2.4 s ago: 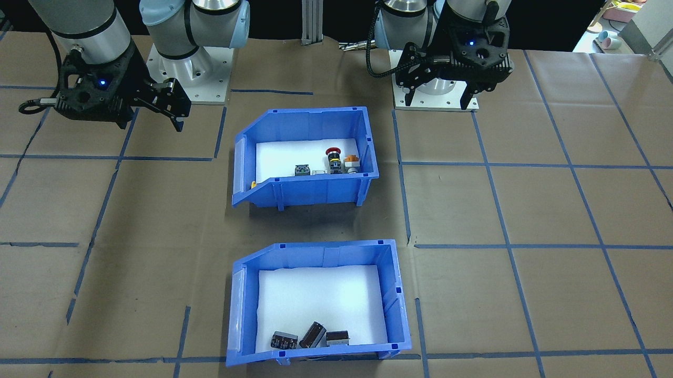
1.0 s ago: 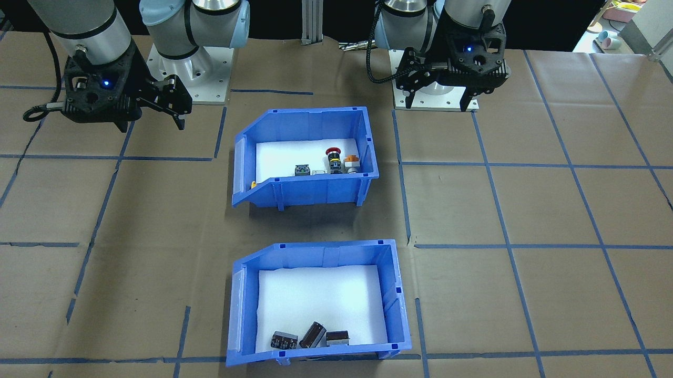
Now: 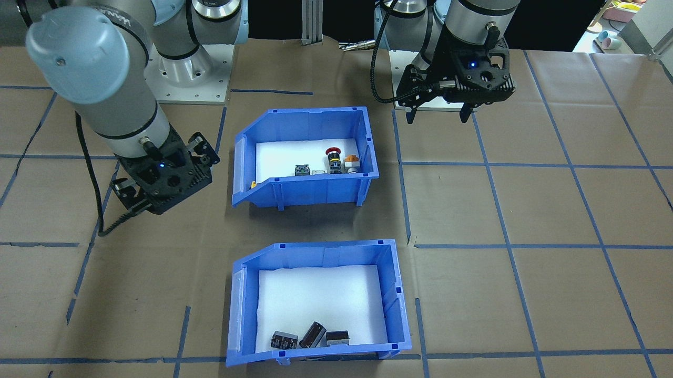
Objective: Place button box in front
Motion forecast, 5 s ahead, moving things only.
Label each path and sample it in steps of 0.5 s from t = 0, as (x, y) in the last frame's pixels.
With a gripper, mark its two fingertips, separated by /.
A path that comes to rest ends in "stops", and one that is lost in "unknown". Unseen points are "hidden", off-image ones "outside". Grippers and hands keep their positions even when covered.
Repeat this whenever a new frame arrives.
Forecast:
blue bin of push buttons: (306, 158) (306, 158) (306, 158) (306, 158) (306, 158) (306, 158) (306, 158) (306, 158) (307, 158) (309, 159) (333, 173)
blue bin of black capacitors: (319, 301) (319, 301) (319, 301) (319, 301) (319, 301) (319, 303) (319, 305) (319, 307) (245, 321) (153, 337) (53, 327)
left gripper: (207, 174)/(150, 204) (243, 204)/(211, 210) (278, 234)/(273, 216) (308, 258)/(309, 231) (336, 280)/(335, 249) (342, 283)/(342, 258) (339, 279)/(338, 262) (335, 274)/(335, 266) (258, 288)/(258, 282) (161, 307)/(163, 300) (27, 298)/(30, 292)
right gripper: (409, 122)/(465, 121) (401, 117)/(451, 109) (393, 113)/(437, 97) (376, 112)/(406, 95) (355, 113)/(367, 96) (343, 116)/(349, 99) (336, 120)/(340, 103) (330, 123)/(332, 107) (325, 125)/(326, 114) (321, 127)/(322, 121) (342, 138)/(343, 134)

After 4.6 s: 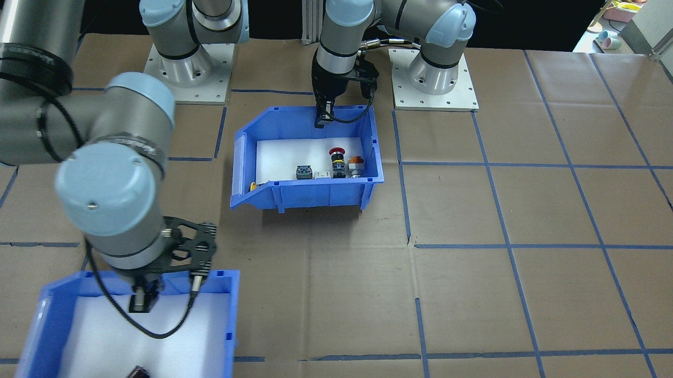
blue bin of push buttons: (309, 160) (334, 181) (323, 234) (313, 287) (307, 310) (306, 308) stops
blue bin of black capacitors: (133, 340) (46, 320) (59, 280) (73, 240) (84, 218) (94, 210) (100, 206) (103, 203) (127, 192) (152, 181) (192, 172)
left gripper: (140, 311)/(142, 305) (16, 291)/(20, 285) (29, 247)/(33, 241) (42, 202)/(46, 197) (55, 178)/(58, 173) (68, 171)/(71, 167) (76, 166)/(79, 162) (82, 163)/(85, 159) (111, 153)/(114, 148) (141, 142)/(143, 138) (191, 135)/(192, 131)
right gripper: (320, 127)/(321, 123) (344, 147)/(345, 142) (340, 199)/(341, 194) (336, 252)/(337, 246) (333, 275)/(334, 268) (330, 272)/(331, 266) (328, 270)/(329, 263) (329, 264)/(332, 256) (357, 222)/(374, 204) (384, 180)/(415, 154) (397, 146)/(439, 134)

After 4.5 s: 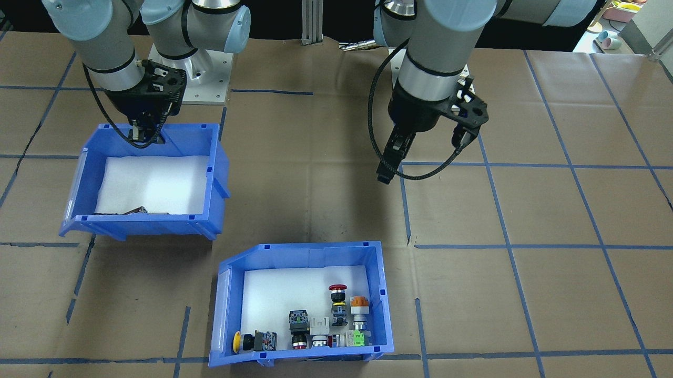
blue bin of black capacitors: (149, 182) (189, 173) (229, 163) (251, 156) (267, 150) (269, 152) stops
left gripper: (138, 143)/(140, 139) (188, 136)/(189, 131) (238, 128)/(238, 124) (262, 123)/(262, 118) (275, 118)/(275, 114) (277, 122)/(277, 113) (279, 126)/(279, 112) (260, 133)/(266, 114) (208, 144)/(230, 122) (159, 154)/(195, 130) (169, 151)/(167, 136)
right gripper: (383, 183)/(413, 155) (396, 148)/(437, 135) (410, 113)/(462, 114) (418, 102)/(472, 108) (424, 101)/(475, 107) stops

